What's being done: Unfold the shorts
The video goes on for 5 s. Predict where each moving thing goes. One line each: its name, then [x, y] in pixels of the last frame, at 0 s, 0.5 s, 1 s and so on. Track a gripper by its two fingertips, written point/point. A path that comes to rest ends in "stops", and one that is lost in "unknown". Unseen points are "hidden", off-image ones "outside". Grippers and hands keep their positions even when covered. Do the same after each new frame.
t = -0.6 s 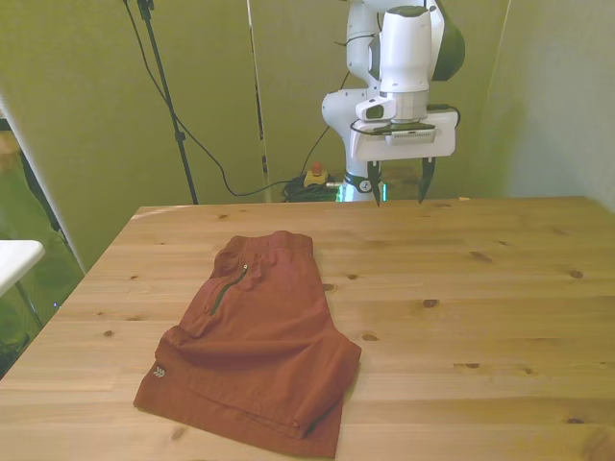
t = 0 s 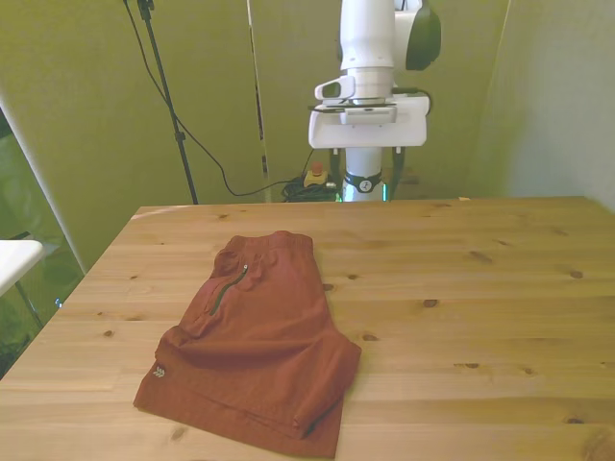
rust-red shorts: [257, 352] [257, 352] [257, 352] [257, 352] [257, 352] [257, 352] [257, 351] [258, 351] [270, 352] [315, 353] [319, 353]
gripper: [342, 199]/[385, 199] [275, 224]/[323, 228] [188, 277]/[228, 289] [154, 317]/[187, 335] [163, 336]/[195, 355] [168, 343]/[191, 357] [174, 348]/[181, 352] [220, 315]/[220, 315] [365, 285]/[365, 285] [483, 300]/[483, 300] [492, 303]/[492, 303]

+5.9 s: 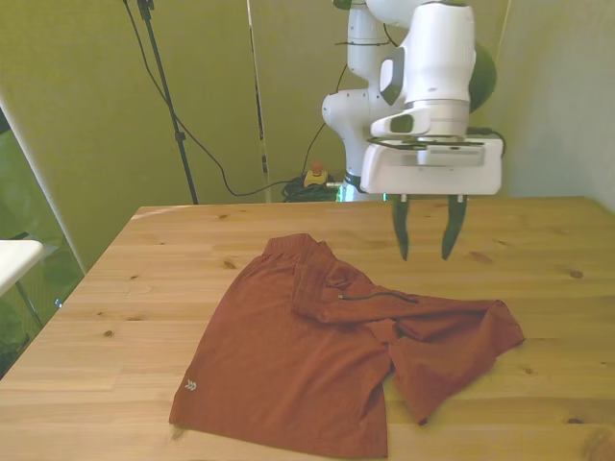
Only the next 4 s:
rust-red shorts: [326, 353] [326, 353] [326, 353] [326, 353] [326, 353] [326, 353] [335, 348] [371, 320] [375, 300]
gripper: [400, 254]/[434, 254] [296, 259]/[344, 257] [274, 300]/[320, 291] [285, 317]/[329, 306] [296, 322]/[327, 313] [313, 318]/[323, 315] [373, 276]/[373, 276] [431, 215]/[431, 215] [416, 201]/[416, 201]

